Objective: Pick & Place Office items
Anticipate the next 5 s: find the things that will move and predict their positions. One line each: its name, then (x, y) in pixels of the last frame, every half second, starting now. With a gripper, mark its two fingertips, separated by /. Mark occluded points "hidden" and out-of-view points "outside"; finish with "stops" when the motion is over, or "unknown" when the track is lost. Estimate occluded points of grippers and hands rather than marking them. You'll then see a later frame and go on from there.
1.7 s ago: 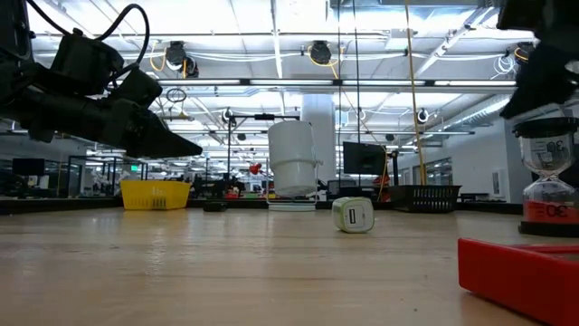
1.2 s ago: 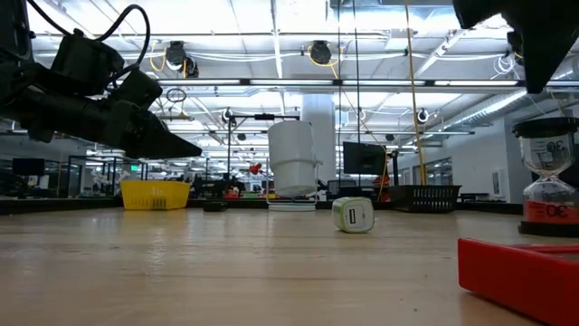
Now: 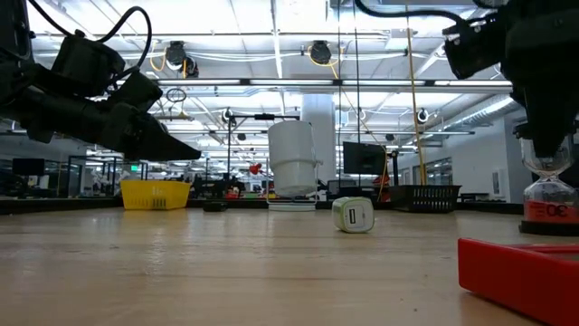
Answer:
robot's right gripper: (546, 151)/(545, 151) (556, 147)/(554, 149) outside outside outside outside outside outside outside (471, 121)/(469, 122) (353, 84)/(353, 84)

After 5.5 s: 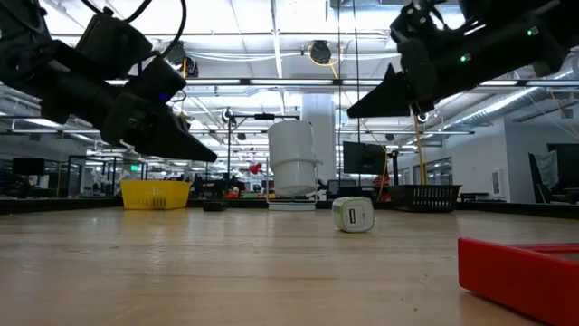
green and white USB charger: (353, 215) (353, 215) (353, 215) (356, 214) (359, 213) (316, 191) (306, 202) (306, 208) stops
robot's left gripper: (215, 158)/(214, 158) (213, 159)/(212, 159) (212, 161)/(211, 161) (212, 161)/(212, 161) (209, 167)/(208, 167) (203, 162)/(201, 161) (221, 150)/(214, 143) (224, 155)/(222, 150) (225, 158)/(221, 147) (226, 174)/(225, 163) (240, 179)/(239, 166)
robot's right gripper: (349, 112)/(349, 112) (329, 126)/(329, 126) (344, 176)/(362, 178) (345, 222)/(369, 220) (357, 223)/(366, 217) (318, 203)/(323, 194) (299, 198)/(305, 186) (304, 202)/(310, 198) (303, 162)/(314, 164) (315, 175)/(318, 179) (307, 200)/(311, 200)

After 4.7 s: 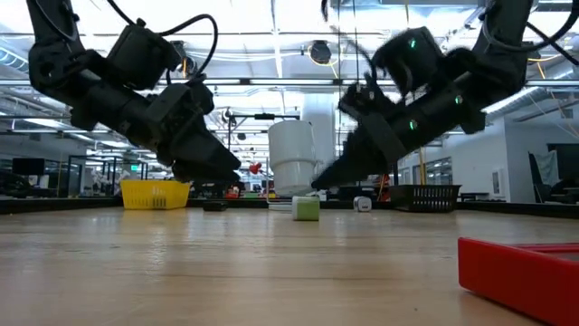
green and white USB charger: (306, 208) (305, 208) (305, 208) (302, 203) (286, 176) (277, 158) (273, 145) (269, 132) (268, 126) (268, 122) (269, 119)
robot's left gripper: (237, 178)/(236, 165) (238, 182)/(237, 170) (238, 182)/(237, 170) (239, 181)/(237, 170) (237, 183)/(233, 176) (243, 163)/(237, 160) (255, 147)/(249, 135) (258, 133)/(250, 120) (263, 131)/(254, 118) (264, 127)/(257, 113) (264, 126)/(261, 117)
robot's right gripper: (314, 182)/(317, 185) (306, 199)/(310, 199) (306, 198)/(309, 199) (304, 206)/(307, 206) (299, 200)/(301, 201) (279, 152)/(278, 158) (275, 139)/(274, 145) (272, 124)/(271, 132) (270, 115)/(269, 123) stops

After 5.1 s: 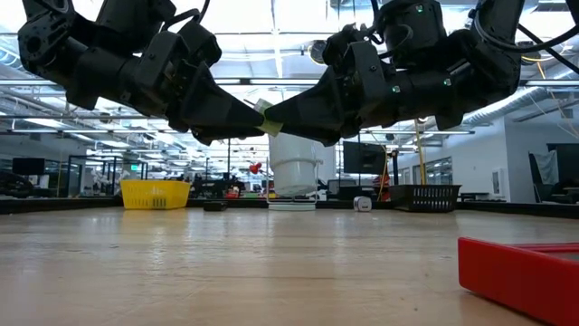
green and white USB charger: (269, 118) (322, 155) (376, 192) (423, 209) (457, 211) (457, 211) (440, 203) (353, 157) (252, 189) (235, 187) (236, 195)
robot's left gripper: (264, 126)/(261, 117) (264, 125)/(262, 119) (264, 130)/(263, 126) (259, 143)/(259, 143) (253, 154)/(253, 153) (249, 161)/(249, 161) (243, 173)/(243, 173) (201, 147)/(201, 147) (181, 146)/(181, 146) (179, 150)/(179, 150) (178, 152)/(178, 152)
robot's right gripper: (269, 111)/(269, 119) (269, 110)/(269, 120) (277, 122)/(276, 136) (301, 149)/(305, 155) (429, 115)/(421, 126) (445, 173)/(447, 173) (459, 211)/(458, 208) (351, 148)/(353, 152) (249, 186)/(252, 186) (232, 181)/(236, 180) (256, 148)/(259, 144)

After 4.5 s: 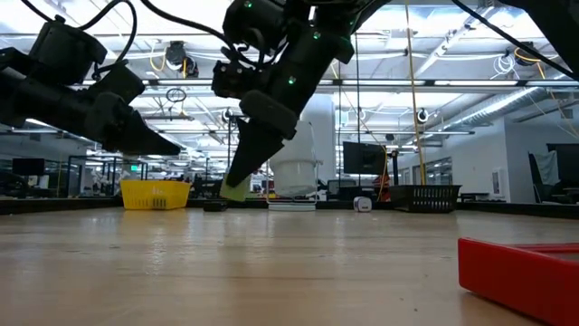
green and white USB charger: (235, 187) (236, 195) (237, 203) (238, 206) (238, 206) (235, 203) (197, 152) (153, 153) hidden hidden hidden
robot's left gripper: (179, 150)/(179, 150) (178, 152)/(178, 152) (184, 142)/(184, 141) (209, 148)/(209, 139) (235, 176)/(244, 176) (240, 206)/(246, 209) (211, 148)/(216, 150) (148, 154)/(157, 155) (140, 179)/(151, 180) (138, 185)/(155, 188) (140, 167)/(153, 170)
robot's right gripper: (232, 181)/(236, 180) (256, 148)/(259, 144) (315, 138)/(315, 138) (337, 120)/(337, 120) stops

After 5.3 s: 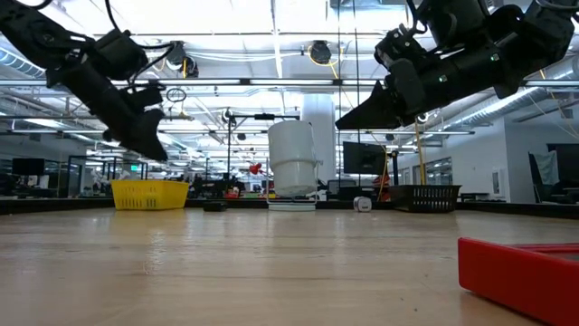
flat red box: (530, 280) (530, 280) (530, 280) (530, 280) (530, 280) (530, 280) (530, 280) (522, 274) (407, 195) (305, 156) (263, 141)
robot's left gripper: (161, 160)/(166, 160) (194, 134)/(194, 133) (185, 128)/(184, 127) (185, 143)/(184, 143) (187, 145)/(187, 144) (192, 158)/(192, 157) (192, 160)/(192, 160) (192, 160)/(192, 160) (192, 161)/(192, 160) (216, 148)/(215, 134) (242, 149)/(242, 121)
robot's right gripper: (337, 122)/(337, 122) (338, 123)/(338, 123) (349, 131)/(350, 131) (344, 120)/(345, 120) (354, 139)/(355, 139) (369, 129)/(370, 130) (574, 131)/(510, 154) outside/(570, 267) (566, 253)/(501, 236) (302, 170)/(307, 159) (273, 147)/(281, 137)

